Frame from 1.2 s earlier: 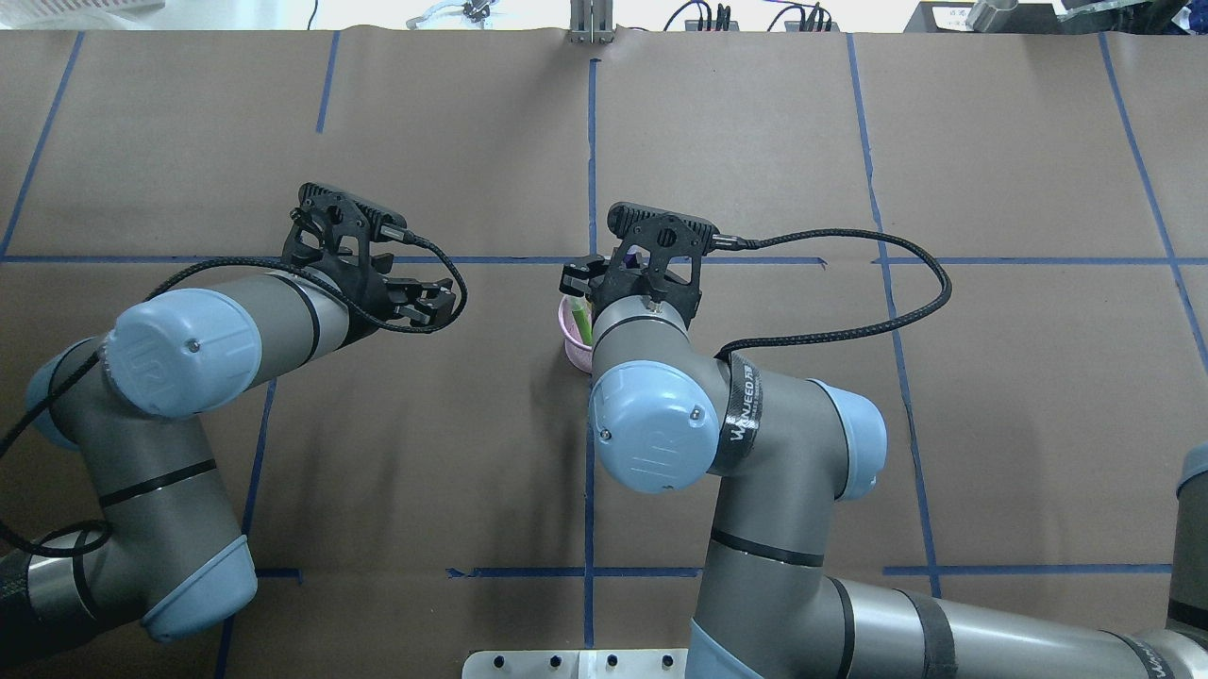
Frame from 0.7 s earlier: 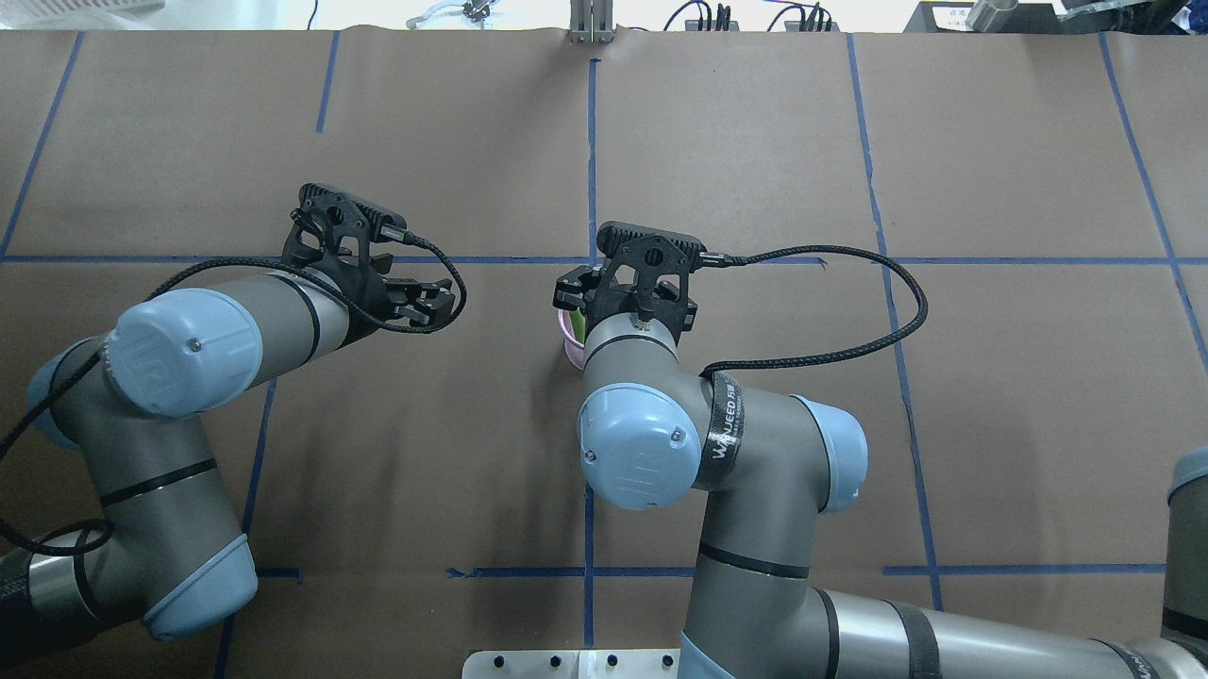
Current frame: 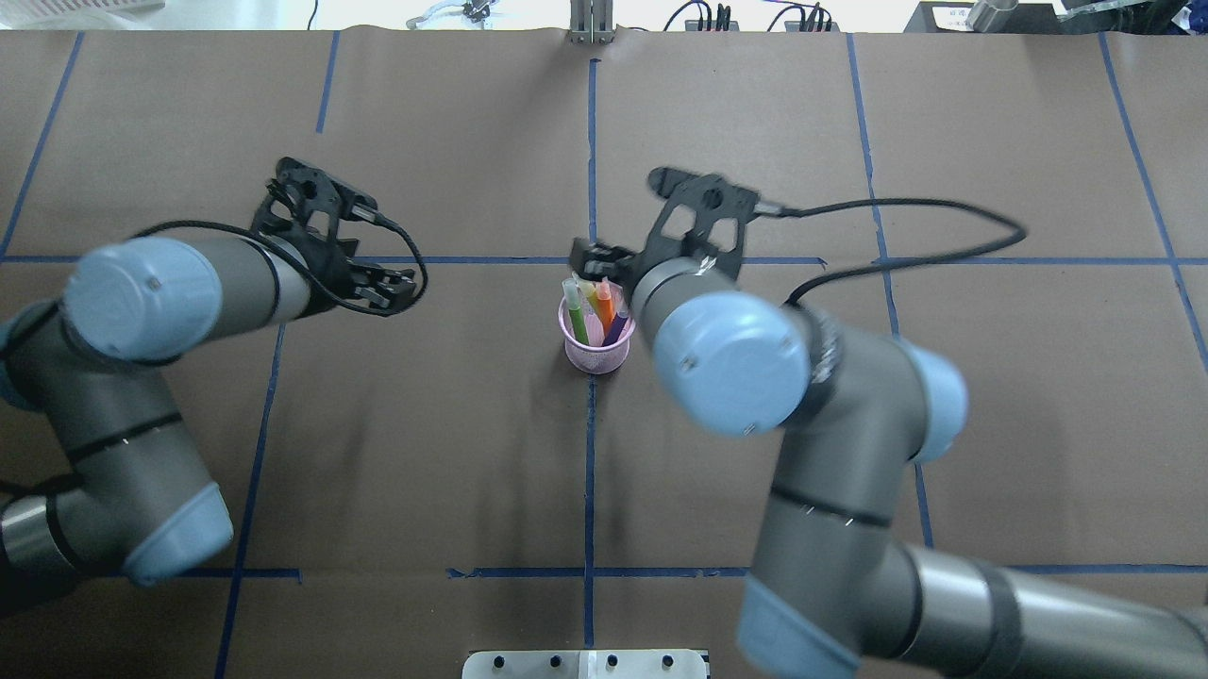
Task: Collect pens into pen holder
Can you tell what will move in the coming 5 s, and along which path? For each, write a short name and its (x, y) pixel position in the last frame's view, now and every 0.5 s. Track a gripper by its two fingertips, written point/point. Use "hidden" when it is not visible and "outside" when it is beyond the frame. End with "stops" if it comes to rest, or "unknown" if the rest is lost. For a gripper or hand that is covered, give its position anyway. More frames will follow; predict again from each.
robot's left gripper: (366, 250)/(418, 278) (237, 231)/(293, 263) (48, 183)/(110, 212) outside outside outside outside outside outside outside outside
robot's right gripper: (592, 255)/(671, 273) (716, 222)/(796, 237) (888, 198)/(968, 202) (1085, 200)/(1169, 188) outside outside outside stops

